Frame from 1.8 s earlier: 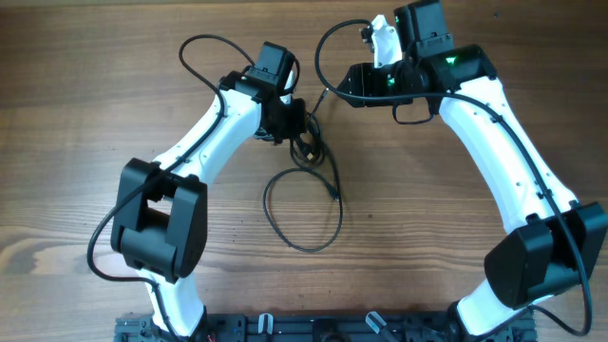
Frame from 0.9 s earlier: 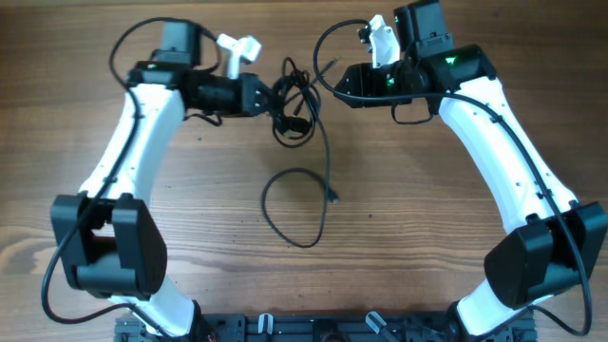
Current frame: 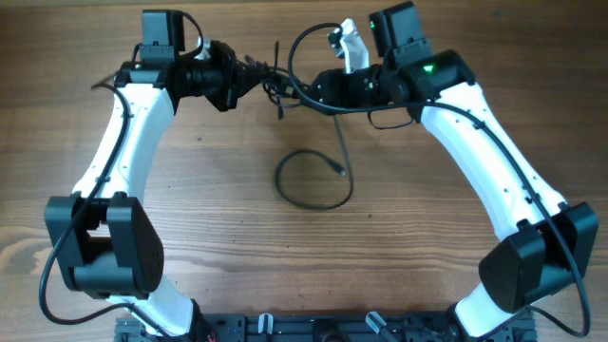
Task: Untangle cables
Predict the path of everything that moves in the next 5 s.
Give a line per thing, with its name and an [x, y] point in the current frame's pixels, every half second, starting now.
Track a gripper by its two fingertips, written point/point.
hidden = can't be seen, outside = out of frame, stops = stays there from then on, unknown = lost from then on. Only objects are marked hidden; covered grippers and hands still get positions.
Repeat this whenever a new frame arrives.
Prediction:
long black cable: [315, 147] [342, 141] [342, 141] [342, 141] [340, 139] [338, 140] [336, 143] [328, 146] stops
black USB cable with silver plug: [278, 85] [288, 86] [288, 85] [288, 85] [288, 85] [284, 95] [278, 107] [283, 97] [288, 87] [298, 82] [299, 83]
thin black cable: [275, 82] [288, 88] [288, 87] [288, 86] [289, 86] [285, 97] [280, 109] [284, 97] [290, 85] [301, 78] [302, 79]
robot's left gripper: [266, 75]/[266, 75] [279, 79]/[279, 79] [279, 79]/[279, 79] [279, 79]/[279, 79] [278, 79]/[278, 79] [270, 85]/[270, 85] [259, 102]/[259, 102] [261, 95]/[261, 95] [277, 61]/[277, 61] [292, 65]/[292, 65] [295, 67]/[295, 67]
robot's right gripper: [302, 101]/[318, 99] [302, 88]/[320, 92] [306, 83]/[320, 87] [304, 78]/[321, 84] [306, 93]/[312, 95] [306, 101]/[306, 101] [335, 90]/[336, 90] [370, 72]/[370, 73] [331, 95]/[332, 95] [336, 92]/[337, 92] [312, 91]/[312, 91]

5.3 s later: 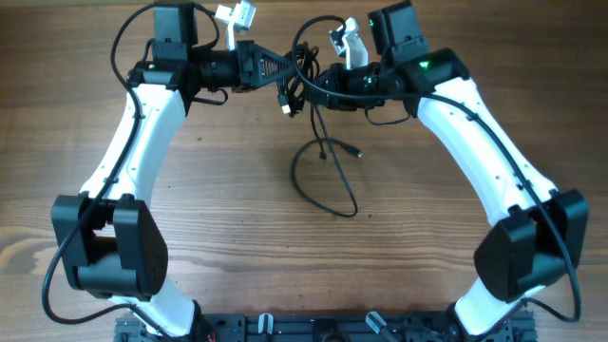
long black cable: [324, 145] [324, 143] [323, 145] [323, 147] [323, 149] [322, 151] [322, 152] [322, 153] [325, 151] [339, 148] [359, 145]
black USB cable with silver plug: [299, 83] [301, 85] [300, 87] [299, 89] [299, 92] [299, 96] [301, 98] [302, 100] [305, 98] [314, 92] [323, 90]
thin black cable: [303, 79] [304, 81] [304, 84] [303, 86] [303, 91] [302, 95] [303, 99] [304, 102] [308, 101] [325, 93] [346, 88]
robot's left gripper: [295, 67]/[295, 67] [297, 70]/[297, 70] [294, 72]/[294, 72] [292, 70]/[292, 69] [289, 71]/[289, 70] [288, 72]/[288, 72] [288, 72]/[288, 72] [288, 72]/[288, 72] [289, 73]/[289, 72] [276, 73]/[276, 73] [268, 98]/[268, 98]
robot's right gripper: [310, 97]/[310, 97] [310, 91]/[321, 92] [317, 89]/[333, 90] [320, 77]/[336, 80] [345, 86]/[367, 88] [306, 73]/[325, 73] [299, 75]/[316, 76] [288, 82]/[304, 84] [286, 84]/[288, 84] [320, 74]/[321, 74] [360, 74]/[361, 75]

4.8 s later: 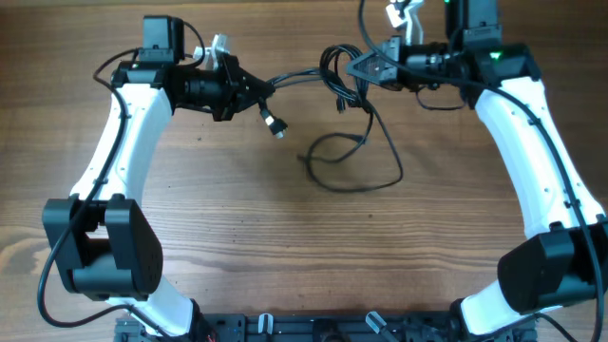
long black cable: [356, 144] [362, 146] [353, 151] [353, 150] [353, 150] [353, 150] [353, 151] [351, 151] stops
black USB cable with silver plug: [323, 85] [323, 98] [333, 105] [338, 109] [342, 111] [342, 109] [341, 110] [338, 108] [339, 102] [344, 95] [355, 98]
thin black cable: [345, 84] [349, 94] [345, 108] [348, 114] [349, 116] [349, 114] [347, 115] [344, 113] [345, 108] [349, 102] [357, 105]
robot's left gripper: [270, 92]/[270, 92] [275, 103]/[275, 103] [310, 90]/[310, 90] [336, 88]/[336, 88] [341, 93]/[341, 93] [334, 90]/[334, 90] [334, 90]/[334, 90] [333, 89]/[333, 89] [331, 88]/[331, 88] [326, 94]/[338, 82] [304, 106]/[331, 88]
robot's right gripper: [352, 69]/[353, 69] [351, 81]/[352, 81] [318, 97]/[318, 97] [314, 88]/[314, 88] [311, 86]/[327, 85] [361, 73]/[383, 73] [351, 94]/[368, 84] [353, 90]/[358, 86] [352, 88]/[353, 87] [368, 83]/[369, 83] [382, 95]/[383, 95]

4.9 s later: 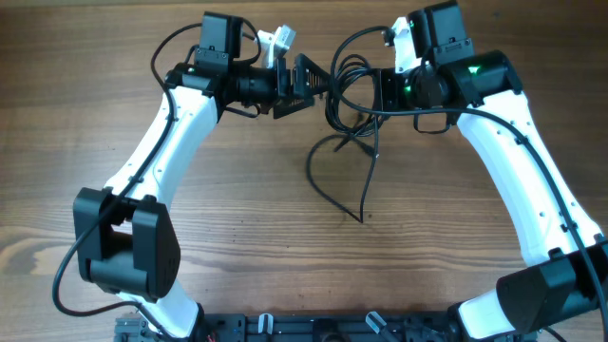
long black cable: [346, 152] [347, 155] [346, 155] [344, 156] [342, 156] [344, 152] [355, 152] [371, 157] [386, 162] [393, 166] [398, 170]
black USB cable with silver plug: [354, 97] [357, 102] [354, 105] [351, 107] [348, 107] [352, 100] [366, 103] [382, 117] [399, 130] [410, 137] [420, 143]
thin black cable: [356, 105] [359, 109] [356, 113] [352, 115] [350, 114] [354, 109] [368, 112] [384, 123] [401, 134] [411, 140] [421, 144]
robot's left gripper: [313, 101]/[335, 85] [312, 105]/[339, 96] [317, 93]/[342, 90] [323, 94]/[348, 91] [321, 94]/[346, 90] [313, 98]/[340, 93] [314, 106]/[341, 101] [320, 106]/[334, 103] [331, 79]/[331, 79] [317, 80]/[328, 77] [365, 117]/[389, 118]
robot's right gripper: [381, 93]/[382, 93] [383, 99]/[384, 99] [377, 100]/[377, 100] [371, 102]/[372, 101] [368, 102]/[368, 102] [363, 101]/[363, 101] [429, 69]/[430, 69] [485, 81]/[485, 82] [439, 113]/[442, 115] [409, 111]/[428, 119] [468, 86]/[505, 110]

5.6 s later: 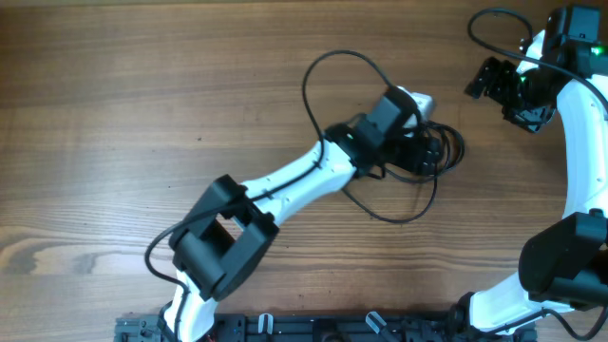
long black cable: [404, 174] [397, 174] [388, 173] [371, 167] [354, 161] [347, 159] [347, 159] [339, 147] [331, 135] [327, 128] [328, 128]
black USB cable with silver plug: [432, 149] [424, 144] [414, 139] [396, 131] [378, 122] [371, 119] [371, 119] [353, 110] [335, 102] [326, 97] [328, 98]
thin black cable: [432, 150] [422, 143] [410, 136] [391, 129] [373, 121] [366, 118] [366, 118] [351, 114] [336, 110] [327, 109] [329, 110]
robot's left gripper: [413, 142]/[444, 155] [418, 143]/[446, 160] [414, 154]/[436, 173] [362, 142]/[386, 158] [387, 128]/[411, 145] [392, 133]/[411, 143] [397, 141]/[398, 141] [392, 99]/[392, 99] [340, 33]/[340, 33] [343, 43]/[343, 43] [343, 40]/[344, 40]
robot's right gripper: [466, 91]/[504, 115] [466, 92]/[504, 115] [466, 92]/[504, 115] [466, 89]/[504, 112] [466, 89]/[504, 112] [466, 89]/[505, 112] [465, 92]/[504, 114] [459, 84]/[496, 106] [426, 73]/[454, 87] [367, 68]/[387, 69] [348, 73]/[359, 71]

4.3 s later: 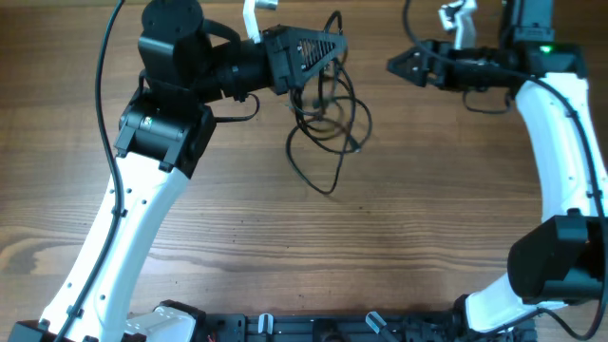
long black cable: [327, 128] [328, 128] [330, 129] [326, 128] [336, 122] [384, 112] [412, 109] [440, 118] [461, 109] [489, 73] [562, 88]
black USB cable with silver plug: [325, 97] [326, 98] [330, 100] [323, 97] [333, 84] [288, 100] [258, 111] [237, 122] [234, 133] [258, 132] [273, 134]
thin black cable: [327, 108] [328, 109] [332, 111] [327, 108] [338, 101] [310, 107] [275, 104] [241, 111] [234, 128] [258, 132] [278, 132]
robot's left gripper: [342, 42]/[342, 42] [343, 42]/[343, 42] [344, 39]/[344, 39] [339, 35]/[339, 35] [297, 43]/[298, 43] [225, 83]/[225, 83] [184, 86]/[184, 86] [130, 97]/[130, 97] [181, 87]/[181, 87] [245, 79]/[245, 78] [277, 83]/[277, 83]
robot's right gripper: [386, 66]/[409, 70] [352, 73]/[366, 72] [347, 71]/[358, 70] [338, 85]/[341, 84] [383, 73]/[383, 73] [465, 82]/[466, 82] [503, 85]/[503, 86] [549, 104]/[549, 104] [501, 87]/[501, 88] outside outside

